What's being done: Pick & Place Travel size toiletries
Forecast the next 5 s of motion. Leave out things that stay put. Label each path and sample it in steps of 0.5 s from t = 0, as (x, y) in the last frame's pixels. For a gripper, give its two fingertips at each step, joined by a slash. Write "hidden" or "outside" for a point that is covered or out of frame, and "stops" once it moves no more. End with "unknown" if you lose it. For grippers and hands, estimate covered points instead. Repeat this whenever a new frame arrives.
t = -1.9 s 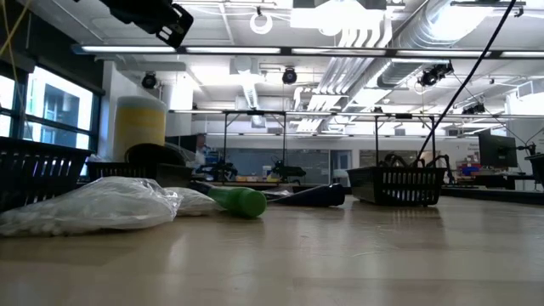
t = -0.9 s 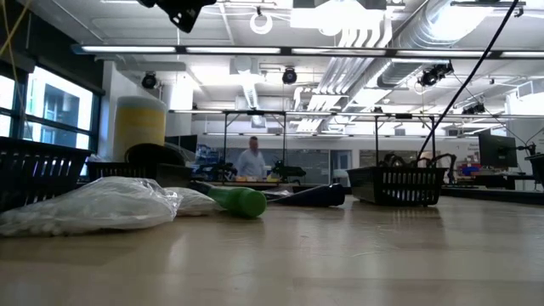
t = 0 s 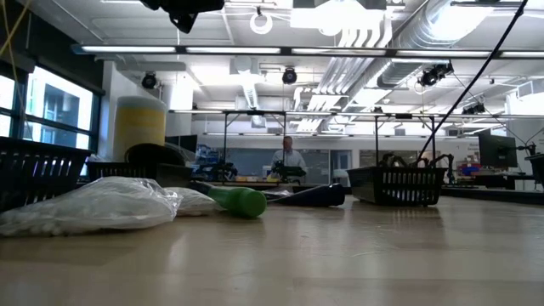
robot's left gripper: (223, 4)/(223, 4) (223, 4)/(223, 4) (223, 5)/(223, 5) outside outside (218, 4)/(218, 4) (102, 13)/(102, 13) (91, 72)/(66, 66) (157, 135)/(59, 131) (164, 192)/(91, 202) (145, 201)/(95, 211)

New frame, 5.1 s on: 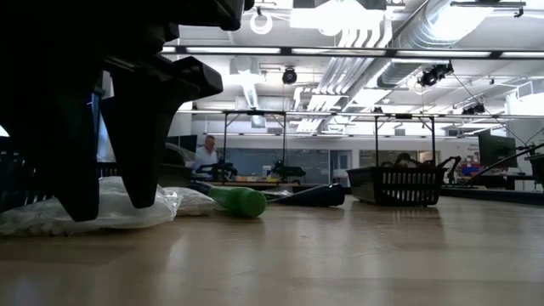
clear Vanity Pack bag: (92, 207) (92, 207) (94, 208) (141, 172) (188, 135) (236, 96) (289, 44) (320, 12) stops
robot's left gripper: (145, 202)/(94, 211) (131, 229)/(83, 244) (113, 236)/(111, 237) (133, 226)/(133, 226) (208, 126)/(208, 126) (262, 30)/(262, 30) outside outside outside outside outside

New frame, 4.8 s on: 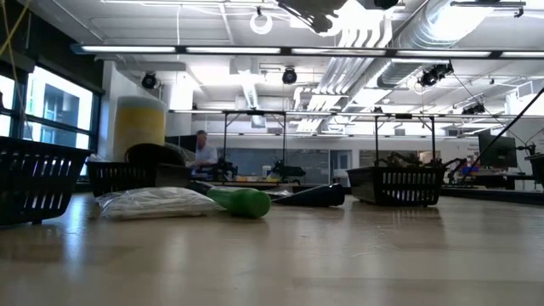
clear Vanity Pack bag: (318, 9) (320, 9) (322, 12) (321, 13) (320, 12) (332, 13) (352, 15) (400, 23) (466, 35) (526, 57) hidden

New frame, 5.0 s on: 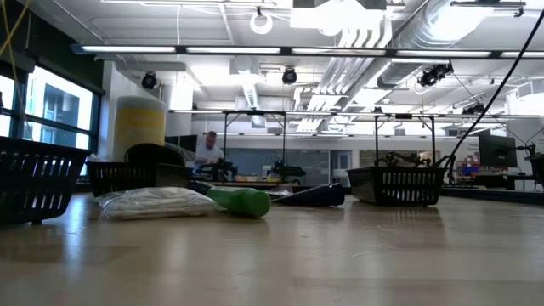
robot's left gripper: outside outside outside outside outside outside outside outside outside (230, 48)/(223, 42) (220, 71)/(204, 67)

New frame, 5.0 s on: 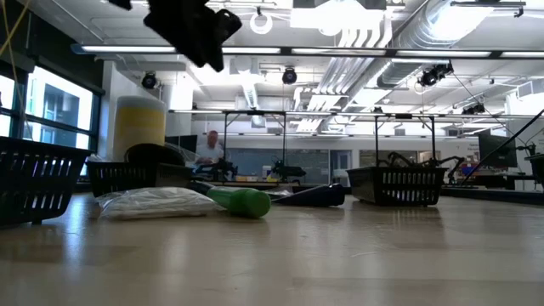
small green bottle: (241, 201) (241, 201) (241, 201) (241, 201) (241, 201) (240, 201) (236, 201) (230, 201) (227, 200) (226, 197) (253, 195)
robot's left gripper: (220, 71)/(204, 67) (216, 91)/(193, 87) (250, 61)/(227, 61) (261, 95)/(231, 97) (270, 158)/(240, 161) (273, 188)/(243, 193) (267, 214)/(237, 218) (264, 214)/(239, 218) (261, 215)/(241, 218) (259, 216)/(241, 217) (290, 153)/(278, 154)

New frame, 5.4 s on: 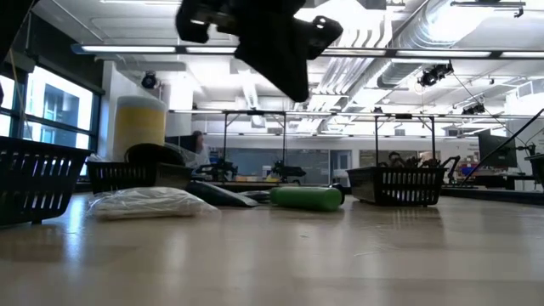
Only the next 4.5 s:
robot's left gripper: (302, 98)/(300, 98) (290, 113)/(289, 113) (291, 149)/(291, 149) (262, 166)/(262, 166) (270, 139)/(270, 139) (294, 131)/(294, 131) (290, 146)/(290, 146) (291, 161)/(291, 161) (290, 175)/(290, 175) (285, 179)/(285, 179)

